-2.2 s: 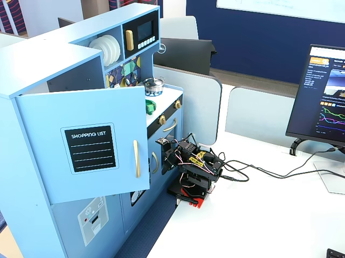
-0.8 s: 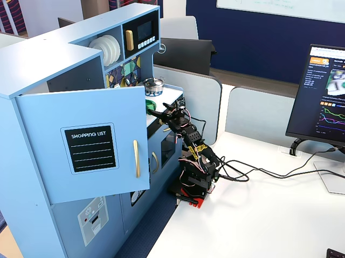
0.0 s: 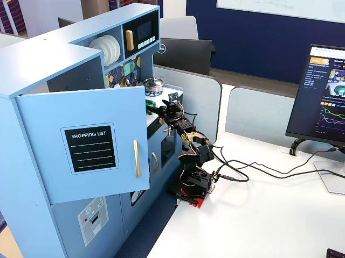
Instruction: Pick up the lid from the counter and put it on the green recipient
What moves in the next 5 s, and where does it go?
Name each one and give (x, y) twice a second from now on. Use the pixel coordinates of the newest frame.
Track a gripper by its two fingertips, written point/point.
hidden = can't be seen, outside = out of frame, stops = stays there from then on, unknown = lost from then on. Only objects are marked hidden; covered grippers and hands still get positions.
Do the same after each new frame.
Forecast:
green toy pot: (144, 106) (144, 106) (144, 106) (144, 106) (144, 106) (143, 106) (142, 106) (142, 106) (140, 97) (132, 89) hidden
black robot gripper: (146, 107)/(162, 100) (145, 108)/(158, 100) (144, 108)/(155, 100) (144, 110)/(156, 102) (144, 110)/(156, 104) (143, 109)/(154, 105) (144, 109)/(151, 106) (144, 108)/(148, 106) (143, 99)/(147, 97) (137, 92)/(141, 90) (132, 93)/(135, 92)

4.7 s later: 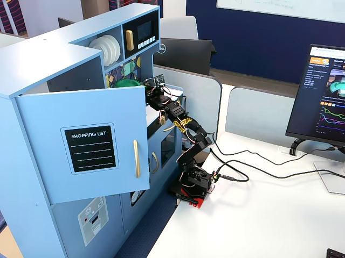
black robot gripper: (133, 90)/(137, 89) (130, 95)/(134, 94) (128, 101)/(132, 99) (126, 104)/(130, 102) (126, 104)/(130, 103) (126, 105)/(130, 103) (126, 105)/(132, 101) (126, 104)/(137, 98) (132, 98)/(142, 93) (150, 117)/(160, 113) (155, 163)/(158, 161)

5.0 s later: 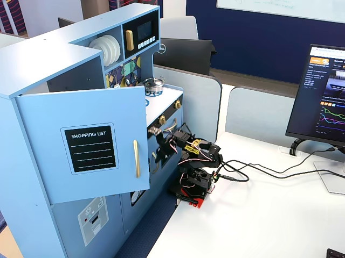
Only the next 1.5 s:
black robot gripper: (155, 163)/(158, 161) (160, 172)/(162, 170) (162, 176)/(163, 174) (162, 176)/(163, 174)

